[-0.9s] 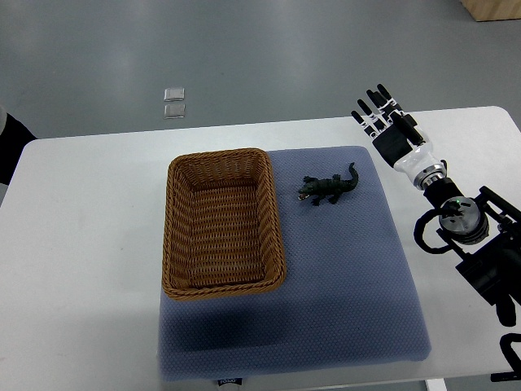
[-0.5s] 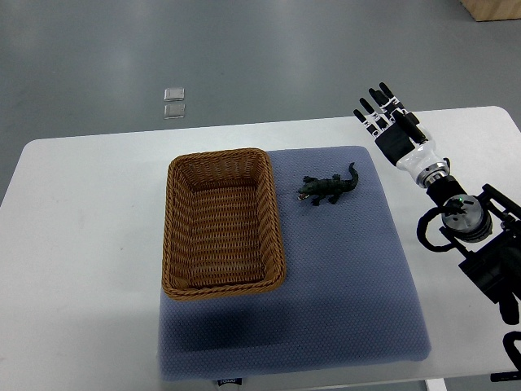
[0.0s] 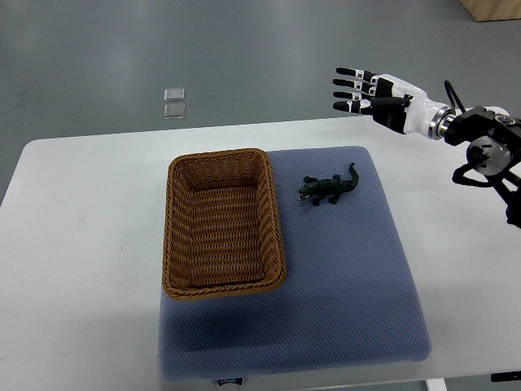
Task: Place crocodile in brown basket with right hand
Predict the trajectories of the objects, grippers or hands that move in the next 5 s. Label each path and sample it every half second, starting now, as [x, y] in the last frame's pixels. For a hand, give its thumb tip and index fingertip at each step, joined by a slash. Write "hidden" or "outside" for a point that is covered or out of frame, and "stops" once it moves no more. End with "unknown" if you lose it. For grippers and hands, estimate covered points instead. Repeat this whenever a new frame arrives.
dark toy crocodile: [329, 187] [329, 187] [329, 187] [329, 187] [329, 188] [329, 189] [334, 158] [341, 113] [301, 129] [242, 177] [251, 183]
right robot hand: [359, 103]/[338, 71] [349, 139]/[323, 106] [339, 175]/[308, 141] [336, 199]/[304, 164] [339, 201]/[314, 173] [335, 199]/[318, 180] [342, 167]/[322, 150] [355, 119]/[329, 102] [315, 134]/[290, 118] [251, 184]/[231, 168] [260, 190]/[241, 171]

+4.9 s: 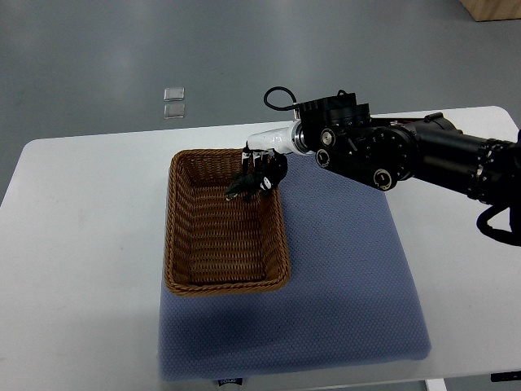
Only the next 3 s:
dark toy crocodile: [254, 182] [240, 183] [226, 184] [224, 196] [231, 214] [233, 221] [233, 221]
right robot hand: [263, 190]/[244, 171] [250, 190]/[230, 172] [236, 191]/[215, 173] [236, 204]/[215, 186] [242, 219]/[214, 191] [231, 180]/[212, 137] [215, 121]/[213, 68]

